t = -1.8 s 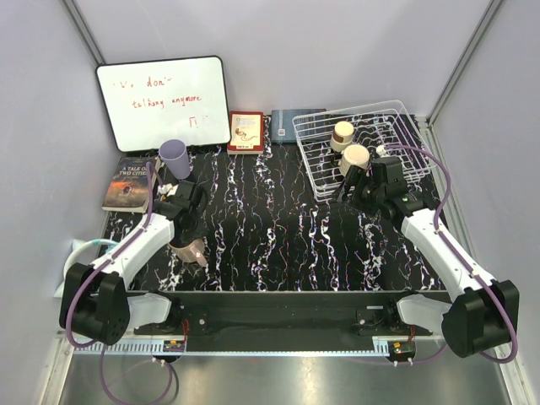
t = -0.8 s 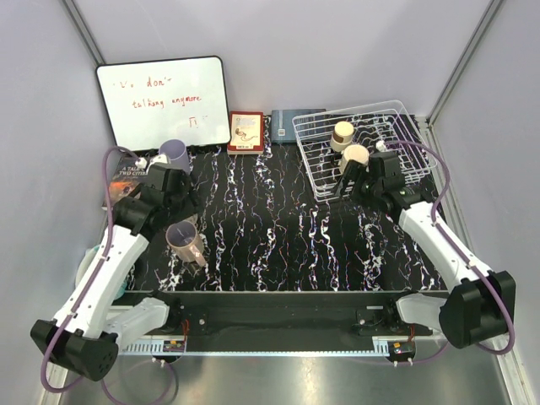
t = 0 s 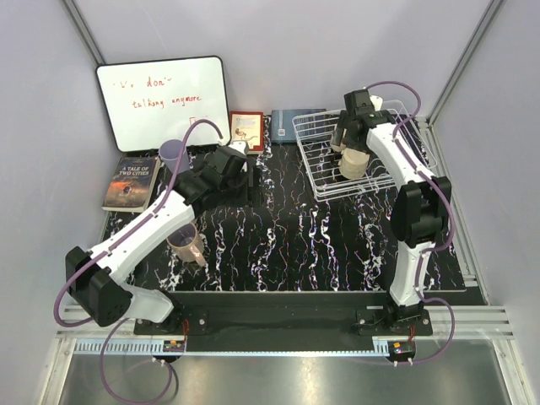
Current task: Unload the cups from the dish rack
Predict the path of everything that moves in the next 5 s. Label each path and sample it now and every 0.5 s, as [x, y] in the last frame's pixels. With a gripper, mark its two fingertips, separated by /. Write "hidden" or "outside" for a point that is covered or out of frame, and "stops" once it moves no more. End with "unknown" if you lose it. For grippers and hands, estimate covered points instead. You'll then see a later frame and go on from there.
cream ribbed cup: [354, 161] [354, 161] [354, 161] [346, 163] [344, 167] [344, 167] [344, 167] [344, 167] [345, 167] [339, 157] [324, 165]
robot's left gripper: [238, 199]/[263, 200] [243, 206]/[268, 207] [244, 207]/[269, 207] [245, 208]/[270, 209] [246, 210]/[270, 210] [247, 210]/[271, 210] [248, 212]/[272, 213] [248, 214]/[272, 214] [249, 215]/[273, 215] [255, 213]/[278, 213] [275, 191]/[287, 183]
robot's right gripper: [342, 145]/[367, 152] [346, 158]/[372, 165] [343, 158]/[368, 165] [321, 142]/[346, 150] [323, 147]/[348, 154] [338, 153]/[364, 159] [335, 159]/[361, 165] [337, 165]/[358, 169] [338, 167]/[362, 172] [335, 148]/[357, 158] [325, 160]/[335, 174]

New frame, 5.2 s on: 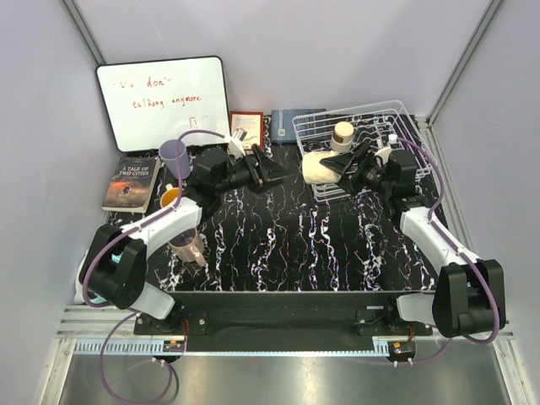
cream ribbed cup: [320, 167] [318, 166] [317, 168] [315, 170] [315, 174] [299, 175] [263, 165] [217, 185] [213, 205] stops
robot's left gripper: [284, 180]/[292, 172] [295, 171]/[299, 162] [311, 166]/[312, 160] [315, 167]/[315, 166] [315, 170]/[315, 169] [306, 173]/[306, 172] [271, 161]/[271, 160] [229, 183]/[230, 182] [226, 203]/[227, 203] [223, 206]/[234, 205] [217, 187]/[237, 183]
robot's right gripper: [323, 162]/[331, 176] [322, 160]/[325, 173] [322, 164]/[325, 178] [318, 167]/[320, 179] [318, 168]/[321, 183] [317, 173]/[322, 188] [325, 168]/[337, 180] [329, 179]/[346, 192] [328, 181]/[346, 194] [328, 181]/[346, 194] [334, 160]/[355, 173]

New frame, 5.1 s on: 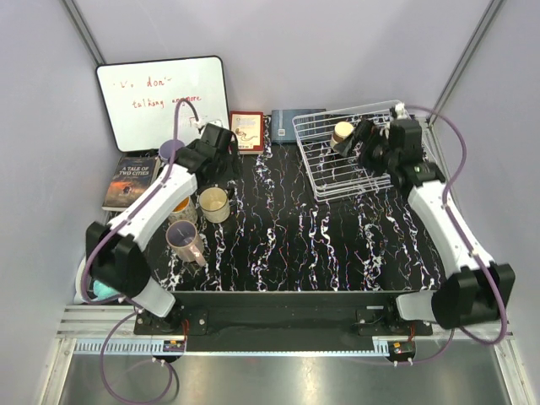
cream cup with brown band: [342, 137] [342, 137] [342, 137] [342, 137] [342, 136] [340, 138] [335, 163] [333, 195] [330, 196] [330, 193] [305, 182]
robot's left gripper: [218, 180]/[239, 175] [229, 189]/[252, 186] [230, 194]/[252, 192] [226, 206]/[248, 205] [226, 206]/[248, 205] [237, 201]/[258, 199] [274, 185]/[287, 178] [304, 184]/[310, 176] [323, 192]/[327, 186] [329, 192]/[330, 192] [303, 177]/[303, 176]
robot's right gripper: [336, 148]/[358, 161] [344, 130]/[370, 136] [337, 131]/[362, 135] [332, 140]/[354, 145] [333, 143]/[351, 147] [333, 137]/[352, 143] [322, 180]/[331, 186] [322, 202]/[328, 208] [320, 200]/[326, 206] [321, 203]/[325, 207] [324, 207]/[335, 215]

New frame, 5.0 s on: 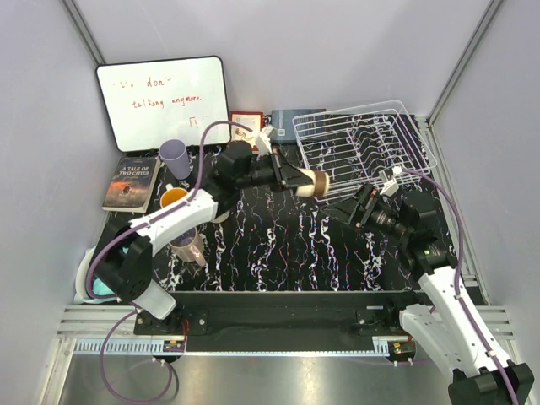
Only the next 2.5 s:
cream cup with brown band: [311, 183] [248, 176] [219, 172] [213, 167] [204, 175] [206, 175]
robot's left gripper: [312, 181]/[312, 180] [259, 176]/[260, 176] [229, 174]/[229, 174] [222, 162]/[223, 162] [213, 173]/[216, 173] [205, 169]/[225, 163]
robot's right gripper: [323, 208]/[333, 216] [334, 206]/[353, 218] [337, 206]/[357, 218] stops

